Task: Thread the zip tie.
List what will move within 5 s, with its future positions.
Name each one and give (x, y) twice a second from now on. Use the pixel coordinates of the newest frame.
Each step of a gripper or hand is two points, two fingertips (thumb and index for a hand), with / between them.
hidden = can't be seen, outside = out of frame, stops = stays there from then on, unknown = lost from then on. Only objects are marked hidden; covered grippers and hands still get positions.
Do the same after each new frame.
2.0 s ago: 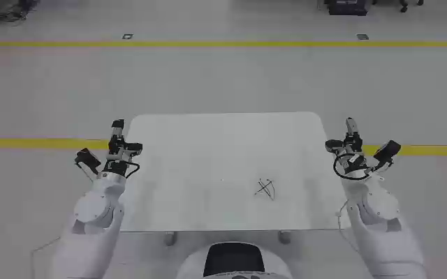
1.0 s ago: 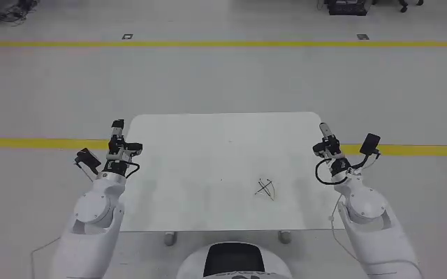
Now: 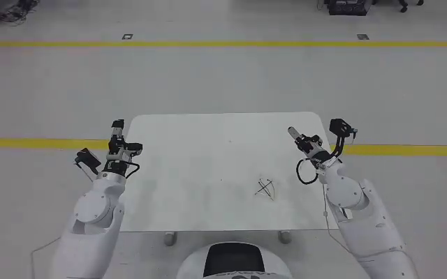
robot's right gripper: (288, 128)/(311, 141) (279, 134)/(305, 143) (264, 149)/(297, 148) (264, 159)/(299, 149) (264, 164)/(297, 151) (259, 172)/(288, 155) (256, 181)/(285, 164) (253, 186)/(282, 170) (252, 187)/(280, 172) stops

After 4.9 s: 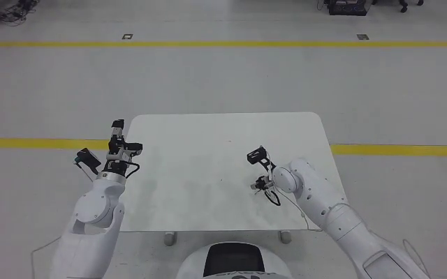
robot's right gripper: (250, 188)/(277, 172) (254, 186)/(275, 174) (258, 185)/(270, 179) (262, 184)/(265, 183) (261, 186)/(266, 183) (262, 185)/(265, 183) (261, 184)/(266, 182) (264, 185)/(265, 184) (264, 186)/(267, 185) (265, 186)/(266, 186) (266, 183)/(267, 183)

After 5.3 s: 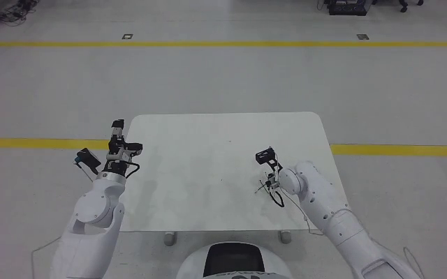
black zip tie: (269, 184) (273, 180) (278, 184) (273, 181) (263, 174) (257, 172) (257, 170) (257, 166) (258, 160) stops
robot's left gripper: (136, 145)/(119, 121) (136, 145)/(119, 121) (136, 145)/(119, 121) (136, 145)/(119, 121) (136, 145)/(119, 121) (136, 145)/(119, 121) (136, 145)/(119, 121) (136, 145)/(119, 121) (141, 145)/(127, 122) (169, 155)/(166, 136) (202, 163)/(209, 147)
robot's right gripper: (269, 181)/(270, 181) (273, 179)/(273, 178) (277, 183)/(277, 183) (276, 181)/(277, 181) (261, 174)/(261, 174) (256, 171)/(256, 171) (256, 171)/(256, 171) (257, 159)/(257, 159) (258, 159)/(258, 159) (260, 163)/(260, 163) (261, 161)/(261, 161)

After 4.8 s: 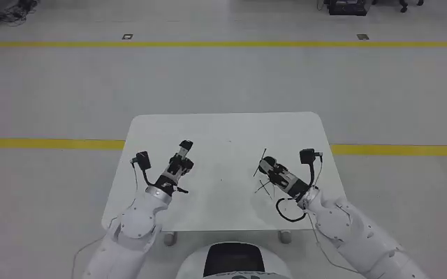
robot's left gripper: (187, 160)/(189, 142) (202, 163)/(210, 147) (233, 181)/(244, 168) (245, 187)/(249, 170) (247, 187)/(251, 170) (248, 186)/(253, 169) (247, 185)/(251, 168) (248, 186)/(249, 168) (245, 184)/(244, 165) stops
robot's right gripper: (260, 161)/(260, 161) (261, 161)/(261, 161) (260, 162)/(260, 162) (254, 164)/(254, 164) (254, 164)/(254, 164) (255, 165)/(255, 165) (254, 166)/(254, 166) (258, 170)/(258, 170) (254, 167)/(254, 167) (252, 167)/(252, 167) (262, 158)/(262, 158)

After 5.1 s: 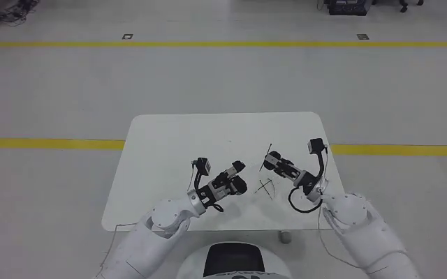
black zip tie: (265, 157) (266, 161) (257, 168) (256, 168) (255, 167) (255, 166) (253, 166) (252, 165) (250, 165) (246, 167) (239, 172)
robot's left gripper: (244, 183)/(241, 164) (244, 183)/(241, 164) (244, 183)/(241, 164) (244, 184)/(247, 166) (240, 180)/(252, 169) (246, 177)/(252, 172) (249, 177)/(252, 174) (250, 176)/(251, 175) (249, 174)/(249, 174) (242, 172)/(243, 172) (235, 177)/(235, 177)
robot's right gripper: (265, 156)/(265, 156) (265, 160)/(265, 160) (256, 167)/(256, 167) (256, 167)/(256, 167) (256, 165)/(256, 165) (255, 164)/(255, 164) (253, 165)/(253, 165) (252, 165)/(252, 165) (252, 165)/(253, 166) (265, 158)/(268, 168) (271, 168)/(272, 177)

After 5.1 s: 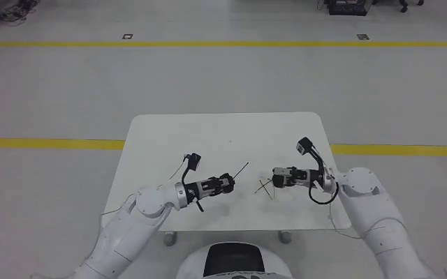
black zip tie: (238, 173) (245, 189) (248, 198) (248, 203) stops
robot's left gripper: (233, 181)/(234, 180) (236, 188)/(236, 188) (239, 201)/(240, 201) (241, 210)/(241, 210) stops
robot's right gripper: (274, 170)/(273, 180) (271, 174)/(270, 184) (263, 181)/(262, 192) (263, 186)/(261, 198) (260, 195)/(260, 200) (260, 199)/(260, 203) stops

